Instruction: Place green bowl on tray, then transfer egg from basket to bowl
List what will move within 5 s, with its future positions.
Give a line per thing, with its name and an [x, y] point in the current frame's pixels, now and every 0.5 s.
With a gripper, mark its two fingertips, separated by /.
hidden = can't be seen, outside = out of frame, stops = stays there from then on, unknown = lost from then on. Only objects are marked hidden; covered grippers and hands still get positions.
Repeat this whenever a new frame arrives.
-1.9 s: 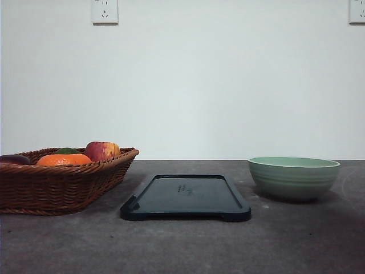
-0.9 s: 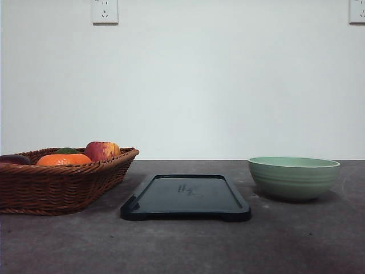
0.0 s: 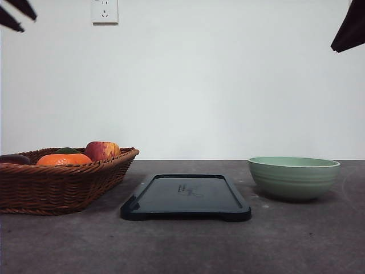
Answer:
green bowl: [294, 179] [294, 179] [294, 179] [294, 179] [294, 179] [294, 179] [274, 144] [253, 130] [227, 146] [202, 163] [187, 173]
robot's right gripper: [326, 47]/[337, 52] [329, 53]/[350, 63] [323, 81]/[344, 89] [318, 125]/[339, 130] [320, 155]/[341, 160] [332, 177]/[332, 177] [330, 158]/[330, 158] [260, 103]/[260, 103] [221, 128]/[221, 128] [217, 159]/[217, 159] [211, 162]/[224, 165]

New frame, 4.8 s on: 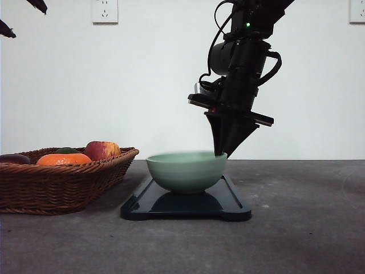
robot's left gripper: [17, 31]/[39, 13] [16, 32]/[39, 14] [16, 32]/[39, 14] [14, 38]/[38, 19] [24, 59]/[51, 42] [49, 100]/[75, 94] [55, 154]/[81, 151] [58, 171]/[84, 169] [58, 176]/[84, 174] [67, 178]/[74, 178] [67, 173]/[74, 173]
robot's right gripper: [212, 163]/[221, 165] [213, 138]/[226, 142] [224, 77]/[236, 81] [268, 81]/[281, 85] [314, 104]/[328, 107] [330, 57]/[345, 62] [332, 53]/[346, 57] stops

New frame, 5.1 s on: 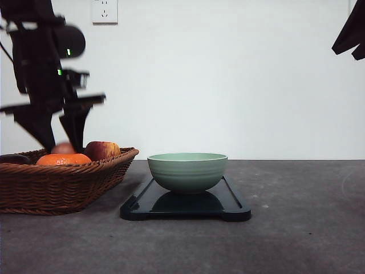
brown egg: [64, 154] [109, 129] [154, 104] [177, 113] [182, 147] hidden hidden hidden hidden hidden hidden
robot's left gripper: [67, 161]/[74, 160] [90, 103]/[97, 101] [159, 85]/[167, 81] [178, 116]/[188, 112] [184, 150]/[195, 147] [185, 176]/[196, 174] [187, 168]/[206, 164] [184, 99]/[202, 92] [145, 70]/[164, 60] [37, 83]/[59, 73] [10, 79]/[10, 79]
robot's right gripper: [332, 53]/[347, 57] [334, 54]/[349, 58] [334, 54]/[349, 58] [334, 54]/[349, 58] [334, 54]/[349, 58] [334, 54]/[349, 58] [336, 57]/[351, 61] [341, 64]/[356, 68] [343, 67]/[359, 71] [343, 67]/[358, 71] [352, 74]/[353, 74]

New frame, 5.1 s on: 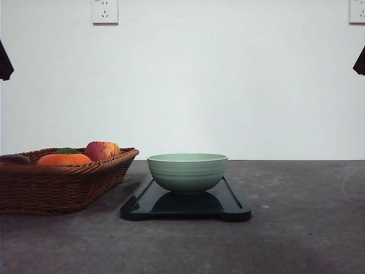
robot's left gripper: [10, 80]/[10, 80] [9, 79]/[9, 79] outside outside stops
robot's right gripper: [352, 74]/[353, 74] [352, 73]/[353, 74] [352, 73]/[353, 73] [351, 72]/[352, 72] [350, 71]/[351, 71] [355, 72]/[356, 72] outside outside outside stops

